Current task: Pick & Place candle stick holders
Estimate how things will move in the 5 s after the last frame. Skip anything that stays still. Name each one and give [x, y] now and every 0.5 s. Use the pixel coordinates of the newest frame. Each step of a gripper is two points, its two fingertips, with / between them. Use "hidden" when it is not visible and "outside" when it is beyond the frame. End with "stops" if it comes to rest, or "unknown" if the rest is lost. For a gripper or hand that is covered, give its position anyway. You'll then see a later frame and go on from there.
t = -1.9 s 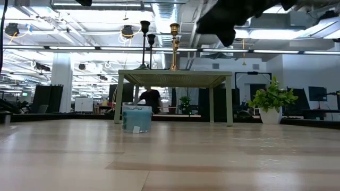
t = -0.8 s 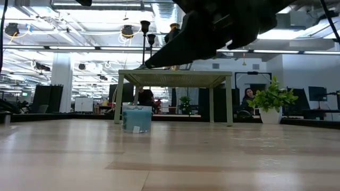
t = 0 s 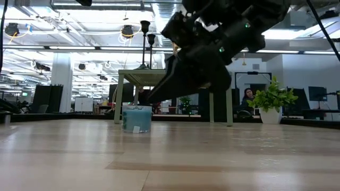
blue candle in glass jar: [137, 119] [137, 119] [137, 119] [137, 119] [137, 119] [137, 119] [132, 119] [129, 119] [129, 119] [129, 119] [134, 119]
robot's left gripper: outside outside outside outside outside outside outside outside [100, 38]/[99, 37] [93, 100]/[93, 100] [109, 122]/[109, 122]
robot's right gripper: [149, 100]/[148, 98] [148, 99]/[147, 98] [153, 100]/[152, 99] [190, 79]/[187, 79] [173, 60]/[171, 61] [140, 55]/[136, 55] [146, 100]/[143, 99] [147, 100]/[145, 99] [166, 74]/[166, 74] stops

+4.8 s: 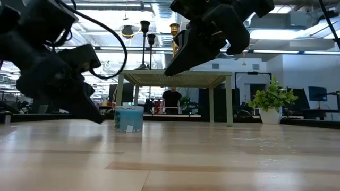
blue candle in glass jar: [129, 119] [141, 119] [157, 119] [172, 119] [174, 119] [174, 119] [175, 119] [186, 121] stops
robot's left gripper: [101, 121]/[101, 121] [118, 121]/[118, 121] [133, 126]/[133, 126] [155, 124]/[155, 124] [158, 98]/[158, 98] [150, 78]/[150, 78] [150, 67]/[150, 67] [149, 68]/[149, 68] stops
robot's right gripper: [166, 74]/[166, 74] [175, 82]/[175, 82] [182, 88]/[182, 88] [197, 97]/[197, 97] [184, 90]/[184, 90] [176, 83]/[174, 83] [176, 114]/[173, 112] [179, 95]/[176, 95] [210, 104]/[203, 104] [204, 104]/[199, 104] [199, 108]/[195, 107]

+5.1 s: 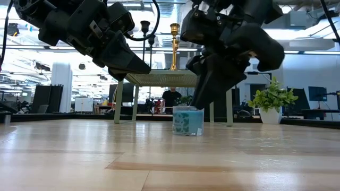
blue candle in glass jar: [188, 121] [194, 120] [205, 65] [198, 40] [199, 53] [199, 58] [199, 62] [199, 66] stops
robot's left gripper: [148, 70]/[148, 70] [148, 70]/[148, 70] [148, 71]/[148, 70] [148, 70]/[148, 70] [148, 71]/[148, 70] [147, 71]/[147, 70] [147, 70]/[147, 70] [148, 69]/[148, 69] [114, 28]/[114, 28] outside [116, 2]/[115, 2]
robot's right gripper: [198, 108]/[195, 107] [197, 112]/[197, 112] [206, 57]/[206, 57] [196, 32]/[196, 32] [197, 46]/[197, 46] [195, 61]/[195, 61] [195, 60]/[195, 61] [202, 39]/[202, 40] outside outside outside

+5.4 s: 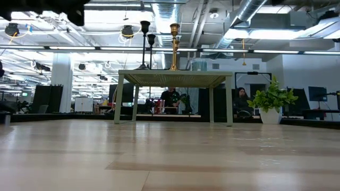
robot's left gripper: outside outside [86, 3]/[86, 3] [86, 4]/[86, 4] [86, 5]/[86, 5] [86, 6]/[86, 5] [88, 21]/[88, 21] [90, 41]/[90, 41] [86, 38]/[85, 38] stops
robot's right gripper: outside outside outside outside [280, 25]/[280, 25] [281, 38]/[281, 38] stops

